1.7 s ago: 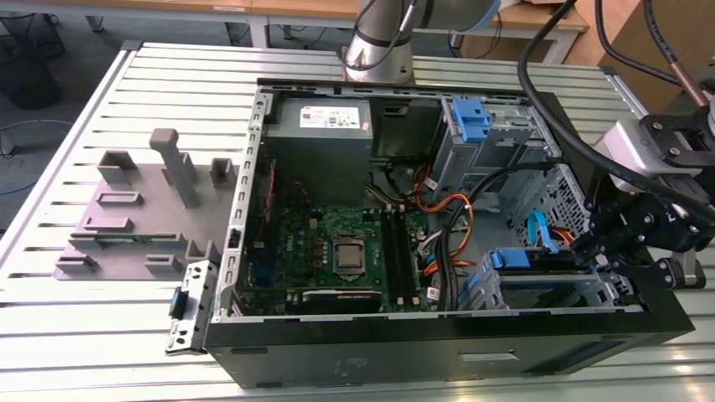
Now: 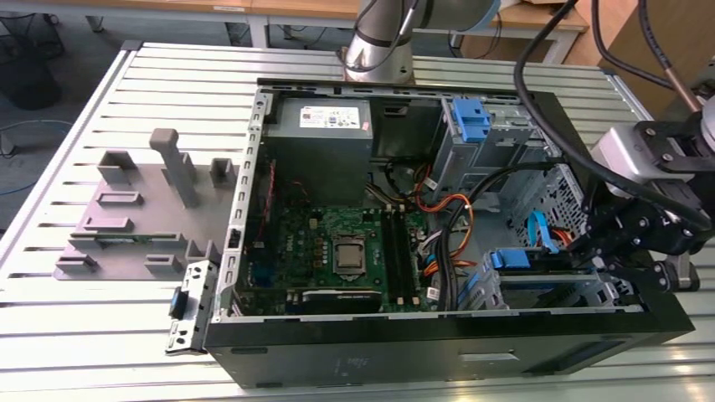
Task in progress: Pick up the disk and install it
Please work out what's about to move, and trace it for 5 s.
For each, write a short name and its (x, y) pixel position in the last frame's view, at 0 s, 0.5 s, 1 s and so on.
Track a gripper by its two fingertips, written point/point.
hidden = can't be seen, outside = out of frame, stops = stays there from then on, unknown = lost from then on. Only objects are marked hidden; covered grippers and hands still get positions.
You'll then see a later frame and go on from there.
gripper: (588, 250)/(594, 263) (587, 250)/(593, 263) (587, 250)/(593, 263) (588, 254)/(591, 260) (588, 254)/(591, 260) (591, 251)/(594, 257) (590, 248)/(592, 254) (587, 245)/(590, 251) (584, 245)/(587, 252) stops

